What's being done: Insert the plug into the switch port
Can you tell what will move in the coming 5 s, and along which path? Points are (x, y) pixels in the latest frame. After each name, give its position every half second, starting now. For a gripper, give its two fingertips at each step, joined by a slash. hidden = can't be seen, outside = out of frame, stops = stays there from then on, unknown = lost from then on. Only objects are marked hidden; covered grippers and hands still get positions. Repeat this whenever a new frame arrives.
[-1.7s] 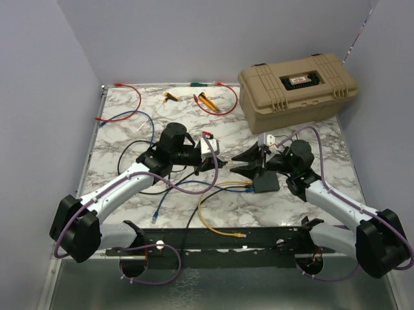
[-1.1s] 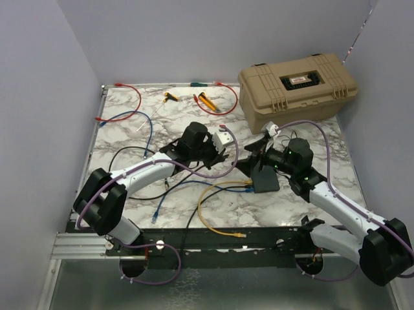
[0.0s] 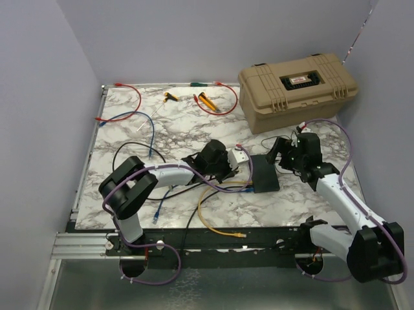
left gripper: (238, 170)/(237, 174) (243, 173)/(242, 176) (247, 173)/(245, 177) (249, 174)/(248, 177) (249, 174)/(248, 178) (248, 175)/(246, 178) (247, 176)/(245, 179) (246, 176)/(245, 180) (244, 180)/(243, 183) (242, 173)/(241, 176) (241, 172)/(239, 176)
right gripper: (267, 158)/(279, 166) (270, 164)/(280, 170) (272, 168)/(278, 173) (272, 170)/(277, 176) (272, 170)/(276, 176) (271, 170)/(276, 176) (270, 170)/(275, 176) (269, 170)/(275, 176) (267, 171)/(273, 176) (263, 168)/(270, 172) (263, 168)/(270, 172)

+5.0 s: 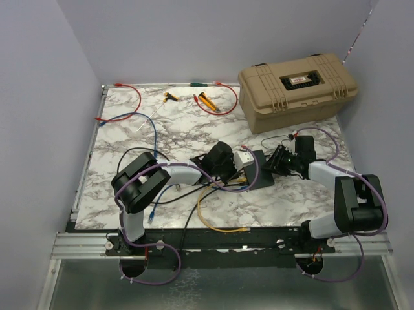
blue ethernet cable: (138, 129) (138, 129) (138, 129) (138, 130) (138, 130) (138, 130) (138, 130) (138, 130) (138, 130) (140, 130) (149, 130)
left gripper: (241, 172)/(239, 176) (242, 172)/(241, 175) (243, 171)/(242, 174) (246, 172)/(245, 176) (249, 167)/(242, 178) (203, 141)/(226, 155) (169, 134)/(197, 142) (142, 130)/(171, 133) (143, 140)/(162, 139) (156, 141)/(161, 139) (167, 140)/(171, 137)
right gripper: (263, 168)/(270, 172) (263, 167)/(270, 171) (264, 166)/(271, 170) (268, 166)/(275, 171) (272, 163)/(282, 171) (272, 160)/(285, 172) (272, 157)/(282, 170) (272, 156)/(279, 169) (272, 156)/(278, 169) (270, 157)/(276, 171) (255, 161)/(265, 174)

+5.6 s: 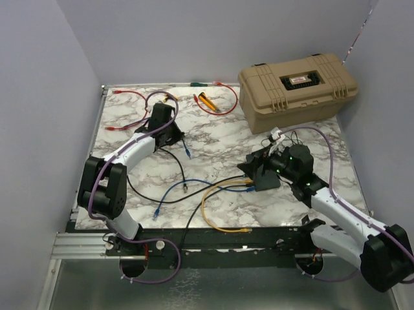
blue ethernet cable: (160, 131) (164, 132) (167, 133) (168, 134) (168, 134) (168, 134) (172, 136) (177, 139) (178, 149) (176, 154) (176, 156)
red ethernet cable: (131, 112) (133, 116) (135, 118) (136, 119) (136, 119) stops
left gripper: (181, 138)/(184, 135) (186, 141)/(189, 137) (189, 142)/(192, 139) (190, 142)/(193, 139) (191, 142)/(194, 139) (185, 145)/(197, 137) (176, 142)/(193, 139) (170, 138)/(190, 150) (193, 143)/(200, 168) (207, 152)/(207, 172) (212, 159)/(212, 170)
right gripper: (238, 166)/(251, 179) (220, 165)/(222, 185) (205, 163)/(205, 179) (201, 159)/(199, 169) (201, 157)/(199, 162) (202, 155)/(199, 159) (210, 152)/(208, 155) (219, 150)/(218, 153) (220, 156)/(219, 159) (219, 163)/(218, 166) (218, 166)/(217, 169)

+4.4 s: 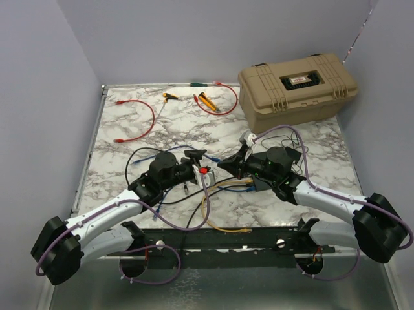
blue ethernet cable: (176, 153) (176, 156) (176, 158) (182, 161) (189, 167) (187, 174) (186, 181) (185, 183) stops
left gripper: (206, 151)/(206, 172) (211, 158)/(211, 170) (216, 164)/(216, 169) (223, 161)/(222, 165) (230, 157)/(227, 161) (225, 166)/(222, 170) (221, 175)/(218, 179) (224, 178)/(221, 181) (224, 178)/(220, 185) (221, 175)/(216, 187) (218, 171)/(212, 187)
right gripper: (219, 162)/(218, 165) (218, 165)/(217, 169) (219, 168)/(218, 171) (230, 162)/(224, 173) (245, 155)/(232, 172) (241, 162)/(230, 181) (237, 169)/(226, 187) (229, 172)/(226, 186) (229, 176)/(227, 184) (229, 178)/(228, 181) (230, 175)/(230, 179)

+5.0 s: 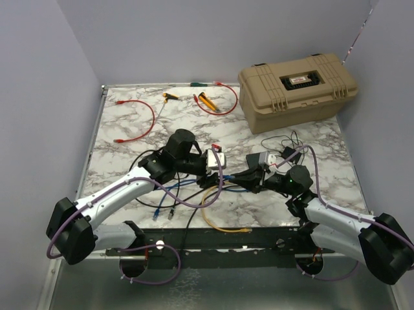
blue ethernet cable: (184, 184) (185, 183) (186, 183) (186, 182) (188, 180) (188, 184) (189, 188) (190, 191) (192, 192) stops
left gripper: (218, 171)/(212, 187) (223, 171)/(218, 183) (228, 171)/(223, 180) (227, 172)/(224, 176) (232, 158)/(231, 161) (234, 160)/(232, 164) (235, 163)/(234, 167) (237, 166)/(235, 169) (239, 167)/(238, 170) stops
right gripper: (230, 175)/(230, 179) (232, 174)/(231, 179) (234, 174)/(233, 178) (234, 174)/(233, 178) (240, 163)/(233, 178) (250, 161)/(250, 174) (260, 159)/(267, 170) (268, 158)/(280, 168) (265, 164)/(276, 171) (262, 166)/(273, 171) (262, 165)/(272, 170)

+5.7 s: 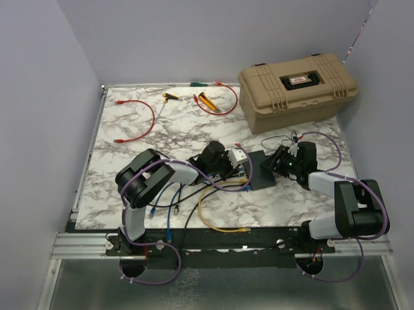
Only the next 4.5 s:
left gripper: (239, 169)/(238, 172) (239, 172)/(238, 175) (241, 168)/(239, 171) (240, 169)/(239, 172) (240, 169)/(238, 172) (241, 168)/(240, 171) (242, 167)/(241, 170) (248, 167)/(241, 182) (208, 139)/(226, 152) (174, 118)/(207, 116)
right gripper: (261, 165)/(272, 170) (261, 165)/(272, 170) (261, 165)/(272, 170) (261, 165)/(272, 170) (261, 165)/(272, 170) (263, 165)/(273, 170) (265, 164)/(274, 170) (267, 165)/(277, 172) (272, 155)/(285, 167) (273, 153)/(280, 167)

